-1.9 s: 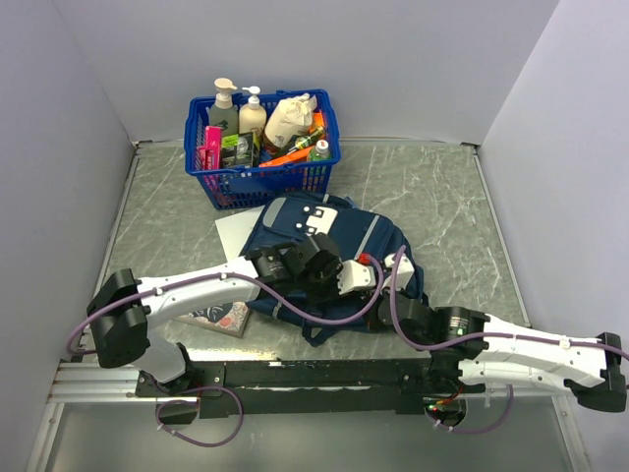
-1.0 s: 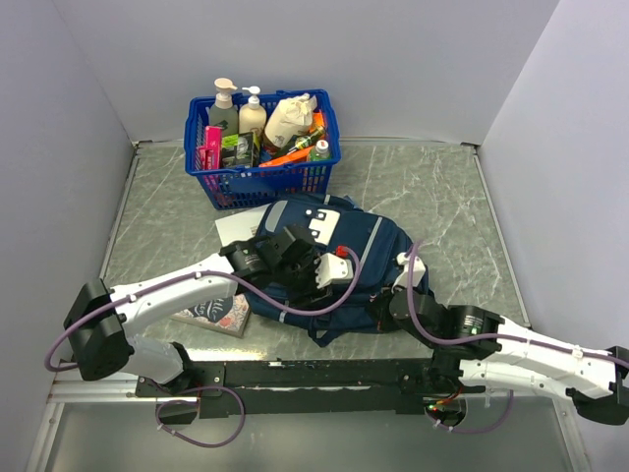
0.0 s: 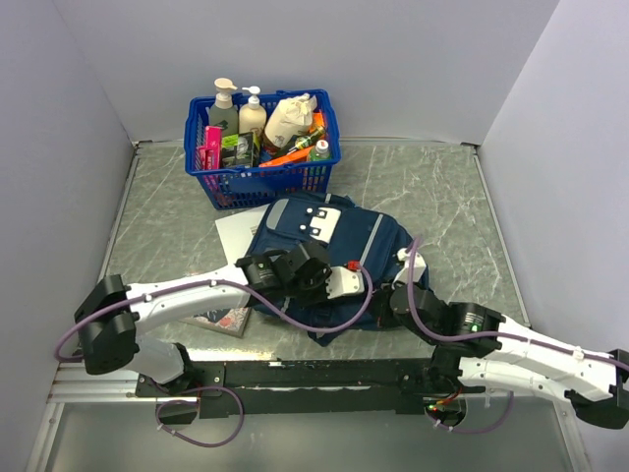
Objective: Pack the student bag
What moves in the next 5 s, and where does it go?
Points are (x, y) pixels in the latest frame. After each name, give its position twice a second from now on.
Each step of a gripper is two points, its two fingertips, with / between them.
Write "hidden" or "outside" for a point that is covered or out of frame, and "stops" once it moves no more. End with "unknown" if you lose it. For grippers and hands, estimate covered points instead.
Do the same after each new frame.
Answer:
navy blue backpack: (331, 265) (322, 265) (315, 266) (310, 270) (304, 274) (298, 276) (295, 276) (295, 276) (294, 276) (288, 279) (294, 276)
white book: (261, 233) (258, 230) (255, 228) (252, 226) stops
robot's left gripper: (321, 292)/(321, 293) (305, 287)/(305, 287) (294, 287)/(294, 287) (258, 279)/(260, 298) (313, 273)/(316, 302) (341, 292)/(343, 324) (343, 297)/(345, 327) (346, 305)/(346, 310) (346, 309)/(346, 314) (326, 314)/(325, 319) (287, 296)/(287, 296)
robot's right gripper: (368, 303)/(368, 303) (375, 301)/(375, 301) (381, 297)/(381, 297) (373, 294)/(374, 294) (361, 303)/(361, 302) (354, 306)/(354, 306) (353, 307)/(353, 307) (352, 308)/(352, 308) (354, 308)/(354, 308) (362, 294)/(362, 294) (368, 267)/(369, 267)

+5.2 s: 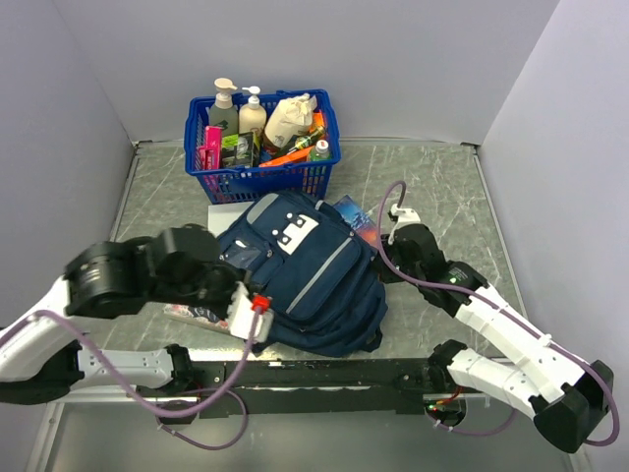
navy blue backpack: (299, 273) (296, 278) (290, 282) (286, 284) (284, 285) (280, 289) (279, 295) (282, 302) (272, 299) (266, 291) (263, 287)
robot's left gripper: (264, 291)/(264, 291) (299, 267)/(306, 308) (337, 255)/(356, 287) (332, 273)/(348, 305) (342, 289)/(342, 289) (337, 299)/(337, 300) (319, 315)/(319, 316) (310, 320)/(310, 321) (289, 298)/(289, 299) (276, 275)/(276, 276) (277, 275)/(277, 276)
robot's right gripper: (372, 265)/(372, 265) (368, 272)/(368, 272) (359, 280)/(359, 280) (356, 285)/(356, 285) (353, 286)/(353, 286) (359, 282)/(359, 282) (351, 276)/(352, 276) (346, 270)/(359, 266) (360, 275)/(384, 267) (345, 296)/(361, 284) (333, 299)/(348, 286)

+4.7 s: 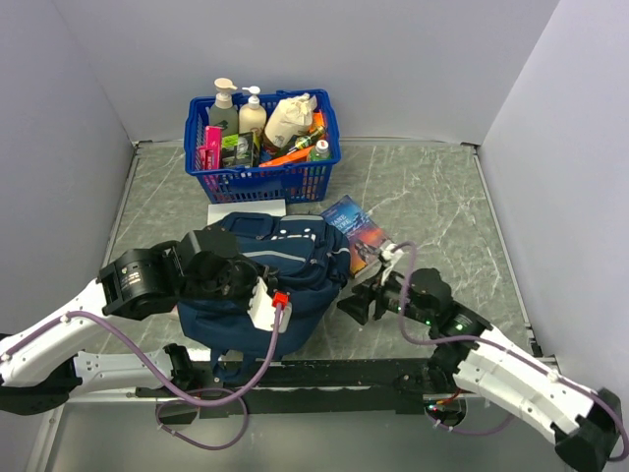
navy blue backpack: (263, 288) (263, 286) (267, 285) (279, 288) (292, 286) (304, 283) (317, 281) (319, 276) (319, 272) (316, 267) (297, 267)
robot's left gripper: (276, 276)/(276, 276) (277, 275)/(277, 276) (280, 274)/(280, 274) (296, 280)/(296, 281) (324, 282)/(324, 283) (356, 273)/(357, 275) (373, 274)/(374, 275) (380, 273)/(381, 274) (380, 268)/(381, 269) (365, 236)/(366, 237) (330, 234)/(330, 235)
robot's right gripper: (337, 303)/(351, 290) (329, 296)/(345, 282) (336, 288)/(336, 288) (353, 289)/(353, 289) (363, 300)/(363, 300) (377, 303)/(377, 303) (385, 308)/(385, 308) (396, 305)/(396, 305) (387, 304)/(387, 304) (376, 283)/(376, 283) (343, 267)/(343, 267)

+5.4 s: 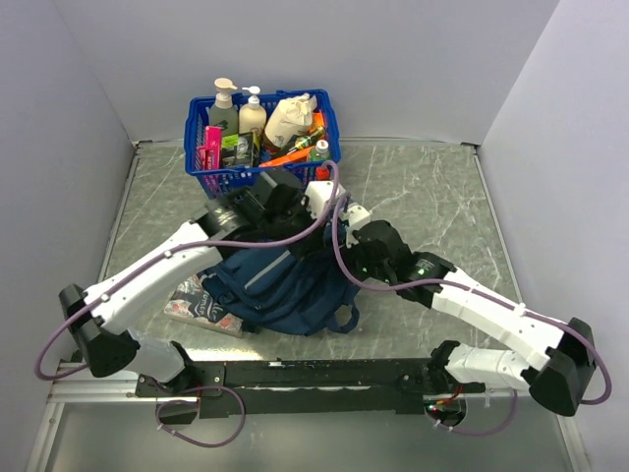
navy blue backpack: (282, 267) (289, 269) (293, 273) (292, 275) (290, 277) (285, 279) (279, 280) stops
robot's left gripper: (325, 249)/(326, 250) (357, 263)/(358, 263) (356, 279)/(356, 280) (356, 277)/(356, 278) (349, 278)/(350, 279) (327, 271)/(328, 272) (326, 271)/(327, 272) (327, 271)/(327, 272) (330, 271)/(331, 272) (329, 270)/(330, 271) (321, 270)/(322, 271)
robot's right gripper: (339, 264)/(339, 264) (369, 275)/(369, 275) (373, 290)/(373, 290) (371, 287)/(389, 283) (369, 285)/(390, 279) (354, 296)/(372, 287) (342, 298)/(355, 289) (338, 299)/(347, 293) (349, 289)/(349, 289) (345, 301)/(356, 294) (332, 296)/(340, 291)

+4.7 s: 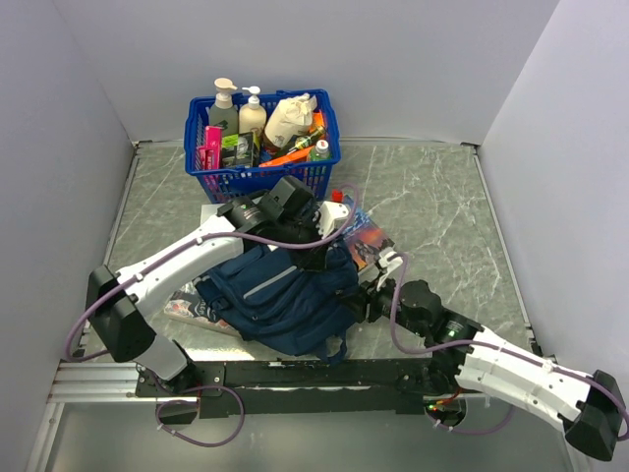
navy blue backpack: (278, 279) (275, 279) (275, 279) (275, 279) (275, 279) (276, 279) (280, 280) (288, 279) (301, 274) (313, 269) (308, 264)
robot's left gripper: (325, 269)/(325, 270) (321, 270)/(321, 271) (322, 269)/(322, 270) (322, 269)/(322, 270) (322, 269)/(322, 270) (322, 269)/(322, 270) (326, 268)/(326, 269) (344, 279)/(345, 280) (356, 267)/(356, 268) (377, 242)/(377, 242) (375, 230)/(375, 231)
robot's right gripper: (340, 300)/(351, 292) (335, 295)/(337, 293) (342, 295)/(343, 294) (340, 296)/(340, 296) (329, 299)/(342, 288) (333, 295)/(333, 294) (340, 296)/(341, 295) (352, 303)/(353, 303) (345, 315)/(345, 314) (331, 332)/(331, 331) (309, 328)/(312, 325)

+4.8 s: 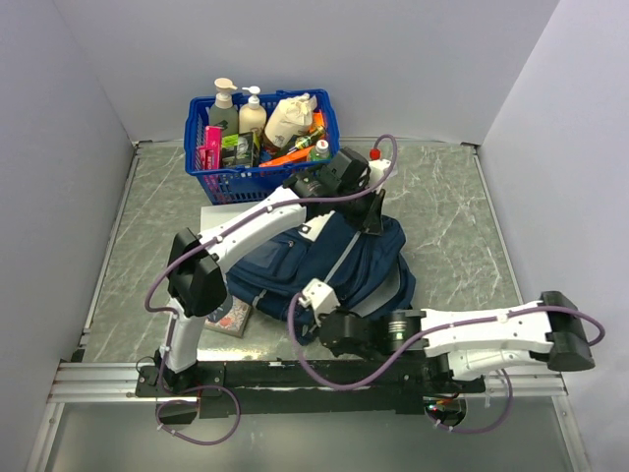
navy blue backpack: (317, 266) (298, 261) (278, 255) (243, 240) (210, 221) (209, 207) (246, 253) (263, 275) (263, 275) (295, 264) (343, 246)
white book: (241, 227) hidden hidden hidden hidden hidden (166, 229) (166, 229) (166, 229) (168, 229) (172, 230)
robot's left gripper: (381, 232)/(382, 233) (344, 216)/(345, 217) (285, 196)/(286, 198) (206, 169)/(207, 171) (144, 144)/(146, 145) (65, 72)/(66, 72) outside (162, 163)/(203, 179) (145, 194)/(179, 201) (138, 198)/(169, 200) (146, 207)/(176, 209)
robot's right gripper: (320, 331)/(320, 330) (315, 316)/(335, 293) (337, 288)/(364, 277) (293, 274)/(315, 260) (256, 267)/(281, 244) (299, 222)/(329, 204) (303, 233)/(328, 216) (315, 260)/(345, 252) (317, 289)/(345, 285) (327, 280)/(327, 280) (375, 199)/(375, 199)

